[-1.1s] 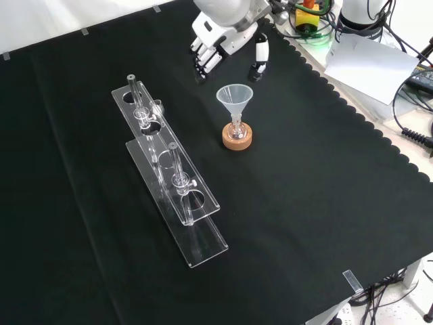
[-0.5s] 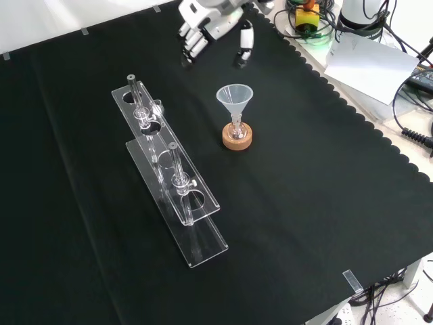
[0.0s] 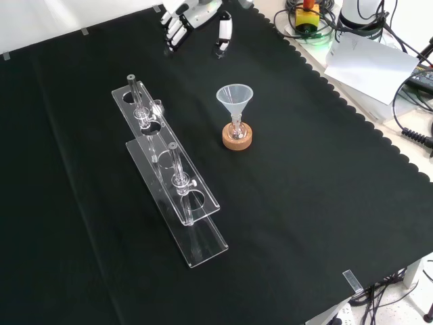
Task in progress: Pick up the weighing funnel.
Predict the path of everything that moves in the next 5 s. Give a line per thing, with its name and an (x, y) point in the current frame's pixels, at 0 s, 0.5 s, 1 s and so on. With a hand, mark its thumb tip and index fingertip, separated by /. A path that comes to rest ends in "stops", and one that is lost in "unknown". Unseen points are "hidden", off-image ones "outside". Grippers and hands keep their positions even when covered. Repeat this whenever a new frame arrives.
white five-fingered robot hand: (219, 56)/(168, 53) (204, 66)/(157, 64) (189, 77)/(145, 74) (182, 85)/(141, 82) (180, 93)/(142, 89) (179, 99)/(143, 94) (177, 104)/(143, 98) (175, 107)/(143, 100) (174, 108)/(143, 101) (172, 109)/(143, 101) (170, 110)/(144, 102)

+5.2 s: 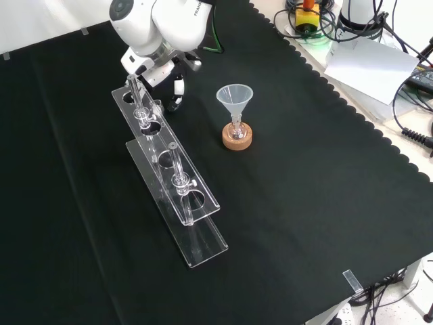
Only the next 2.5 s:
small glass weighing funnel with white powder: (157, 111) (157, 111) (158, 109) (158, 104) (158, 92) (159, 83)
white five-fingered robot hand: (170, 110)/(144, 102) (170, 110)/(144, 103) (171, 107)/(143, 101) (172, 101)/(142, 96) (173, 89)/(142, 85) (175, 81)/(143, 77)

